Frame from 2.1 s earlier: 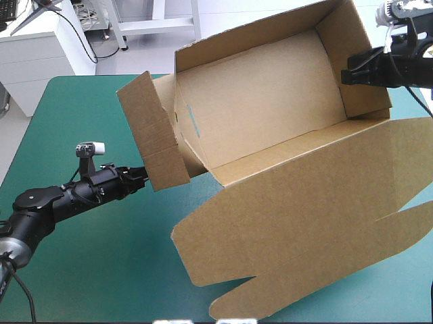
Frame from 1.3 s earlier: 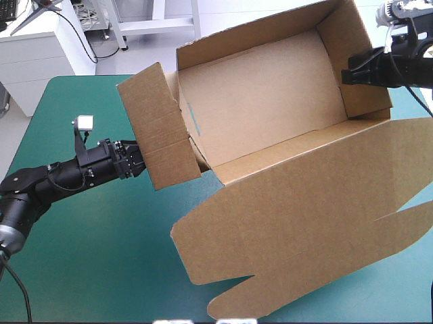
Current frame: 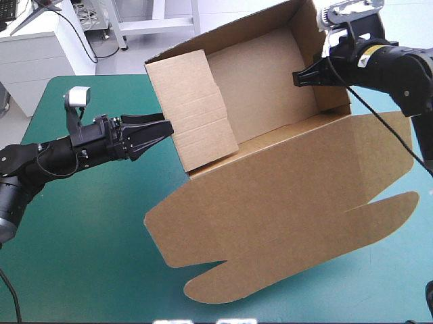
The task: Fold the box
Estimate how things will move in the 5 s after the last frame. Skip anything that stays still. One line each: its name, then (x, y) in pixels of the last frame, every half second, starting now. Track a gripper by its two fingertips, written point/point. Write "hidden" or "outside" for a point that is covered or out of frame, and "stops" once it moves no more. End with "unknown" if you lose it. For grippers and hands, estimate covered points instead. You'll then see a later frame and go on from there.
brown cardboard box: (272, 154) (247, 142) (238, 134) (238, 134) (240, 172) (238, 199) (236, 210) (234, 217) (234, 214) (231, 204) (230, 202)
left gripper: (169, 122)/(173, 130) (173, 108)/(174, 114) (179, 101)/(175, 99) (178, 100)/(171, 100) (184, 120)/(177, 121) (192, 140)/(186, 140) (196, 147)/(187, 151) (199, 151)/(187, 161) (194, 144)/(183, 152) (171, 149)/(158, 153) (149, 163)/(135, 162)
right gripper: (293, 79)/(302, 79) (268, 73)/(278, 75) (262, 68)/(271, 70) (263, 70)/(273, 72) (260, 93)/(269, 94) (252, 117)/(260, 117) (246, 128)/(256, 132) (240, 136)/(253, 145) (243, 132)/(252, 140) (261, 116)/(270, 126) (273, 107)/(283, 116)

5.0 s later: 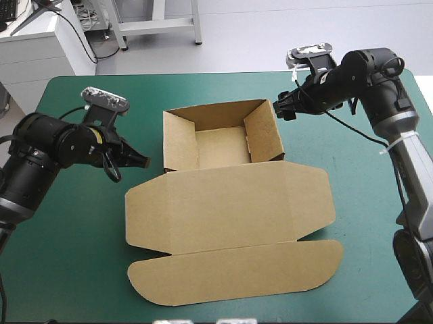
brown cardboard box: (230, 202) (230, 202) (230, 202) (240, 201) (253, 199) (286, 167) (338, 145) (354, 153) (364, 164) stops
left gripper: (149, 163)/(135, 162) (144, 222)/(129, 216) (136, 251)/(122, 237) (135, 256)/(120, 240) (135, 256)/(120, 240) (136, 257)/(121, 240) (138, 257)/(124, 241) (138, 257)/(124, 241) (138, 257)/(124, 241) (137, 254)/(124, 235) (136, 251)/(123, 229)
right gripper: (273, 107)/(283, 116) (264, 116)/(269, 126) (255, 130)/(265, 141) (257, 128)/(268, 137) (260, 123)/(271, 128) (300, 97)/(310, 99) (371, 81)/(381, 83) (396, 81)/(406, 89) (413, 83)/(423, 96) (380, 110)/(394, 119) (341, 138)/(361, 143)

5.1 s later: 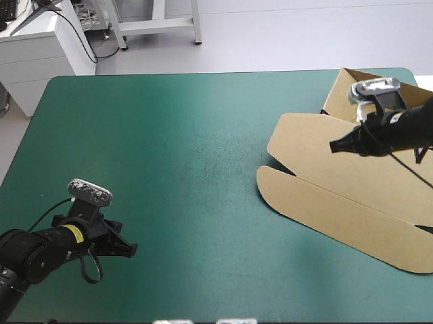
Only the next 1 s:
left gripper: (136, 250)/(122, 227) (129, 270)/(118, 241) (124, 287)/(114, 252)
right gripper: (330, 146)/(352, 150) (332, 220)/(349, 205) (334, 281)/(346, 250)

